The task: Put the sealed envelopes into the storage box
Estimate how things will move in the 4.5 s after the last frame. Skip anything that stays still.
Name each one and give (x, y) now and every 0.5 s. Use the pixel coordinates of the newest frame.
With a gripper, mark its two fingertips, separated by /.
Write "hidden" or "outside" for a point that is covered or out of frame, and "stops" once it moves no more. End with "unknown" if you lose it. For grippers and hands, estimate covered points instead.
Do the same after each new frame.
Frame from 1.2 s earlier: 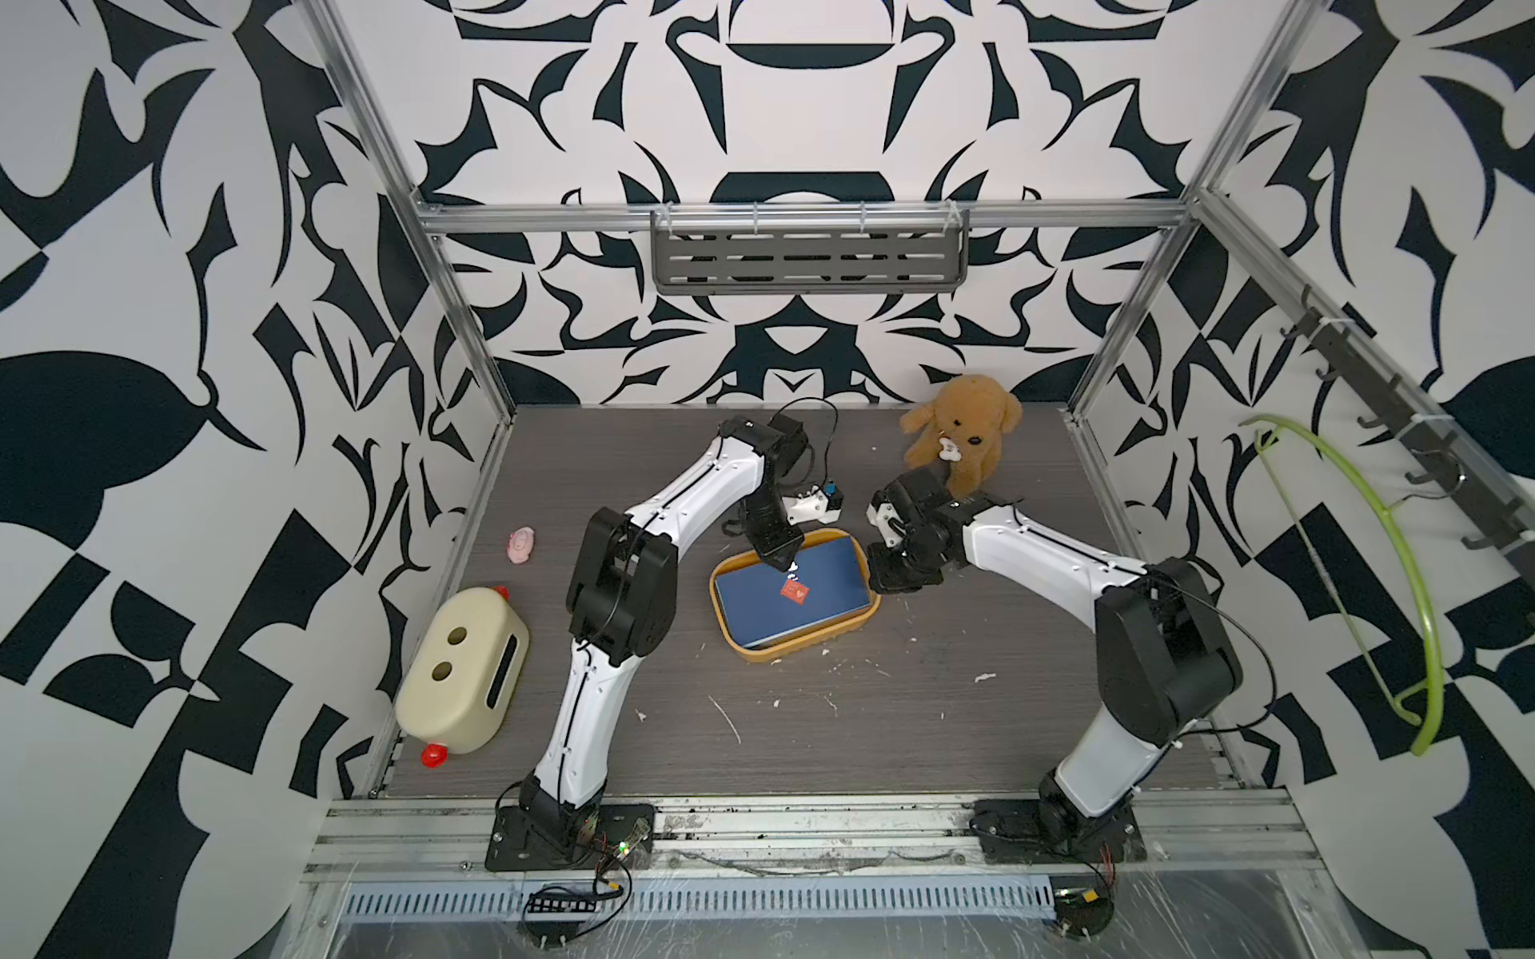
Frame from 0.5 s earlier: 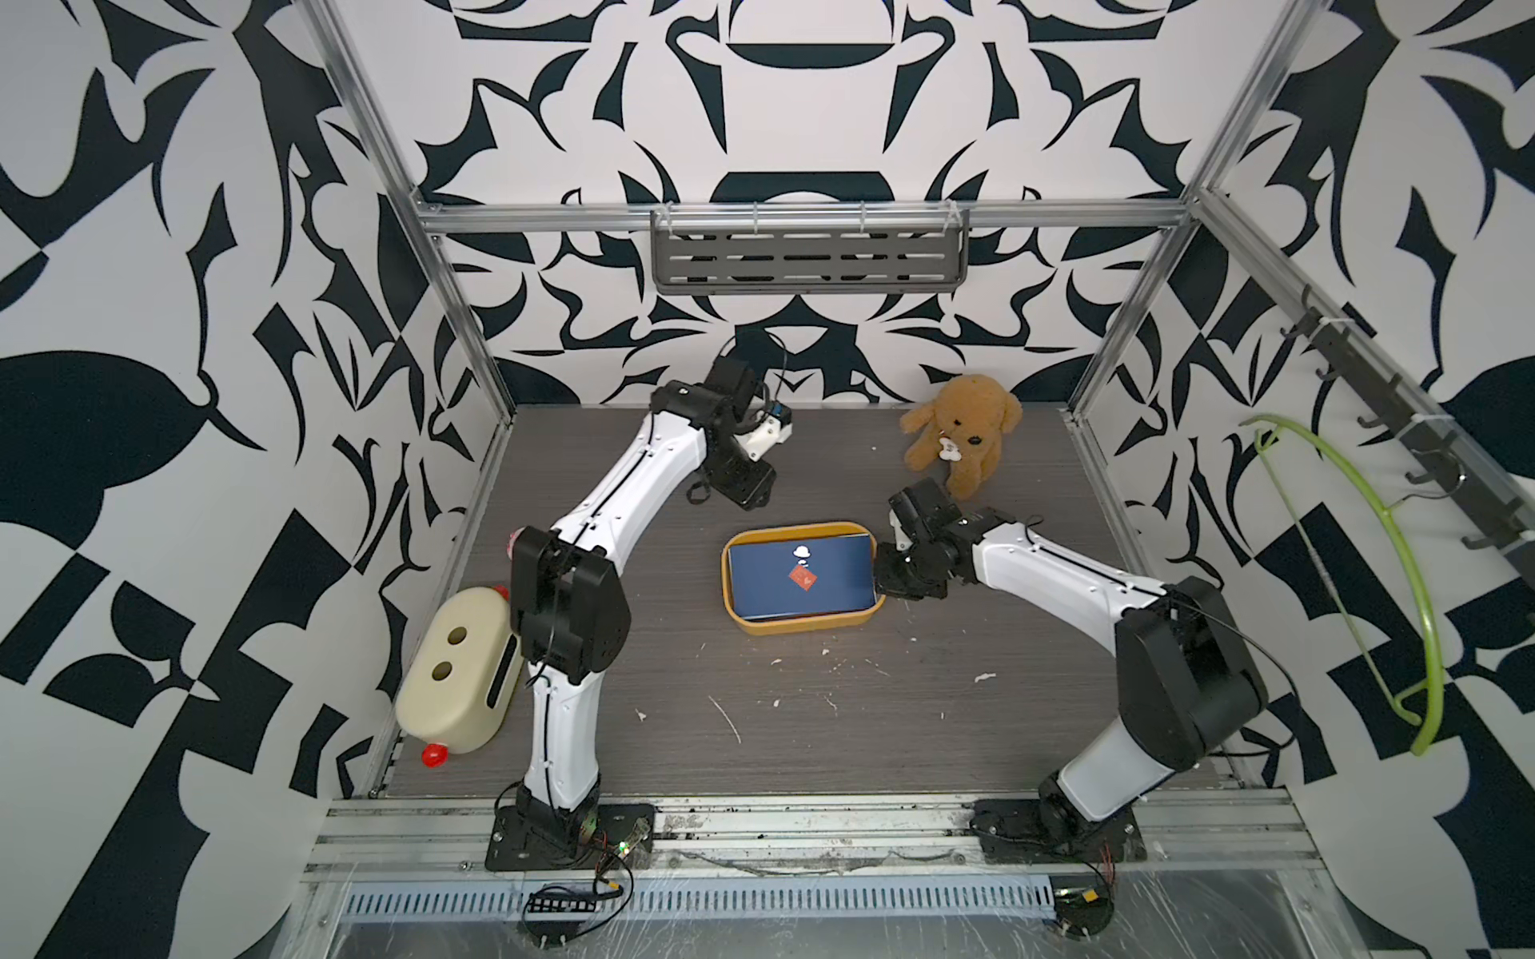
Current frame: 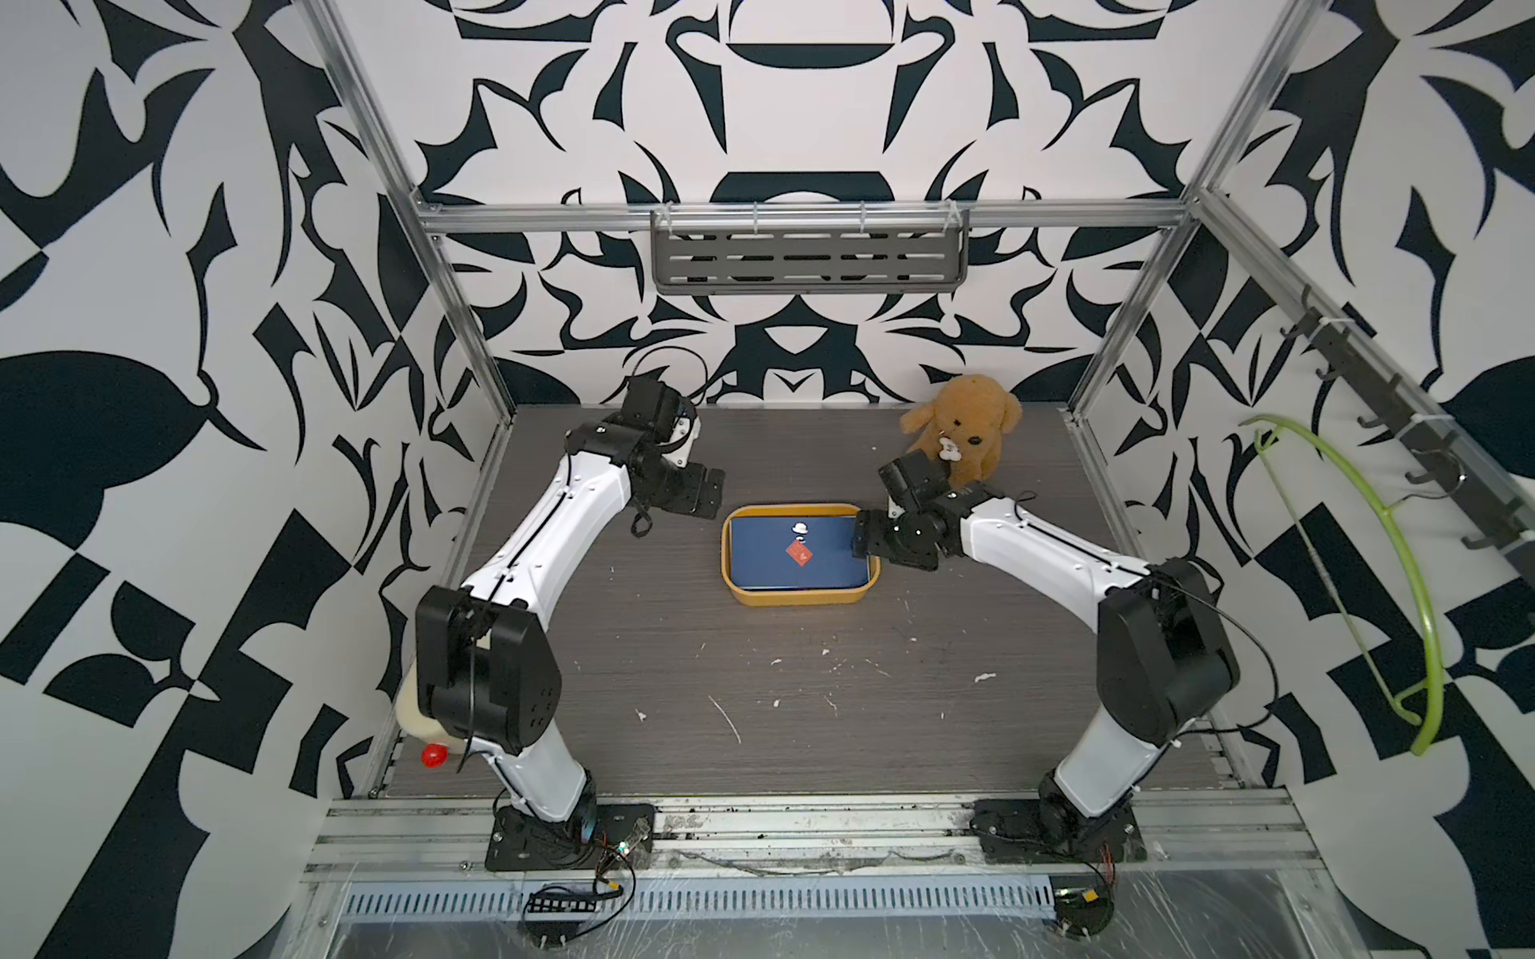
robot's left gripper: (659, 492)/(718, 502) (567, 542)/(632, 531) (547, 561)/(609, 546) (567, 558)/(625, 548) (573, 546)/(631, 540) stops
robot's right gripper: (852, 539)/(898, 549) (947, 511)/(1009, 523) (983, 525)/(1047, 535) (984, 551)/(1041, 557) (970, 552)/(1028, 555) stops

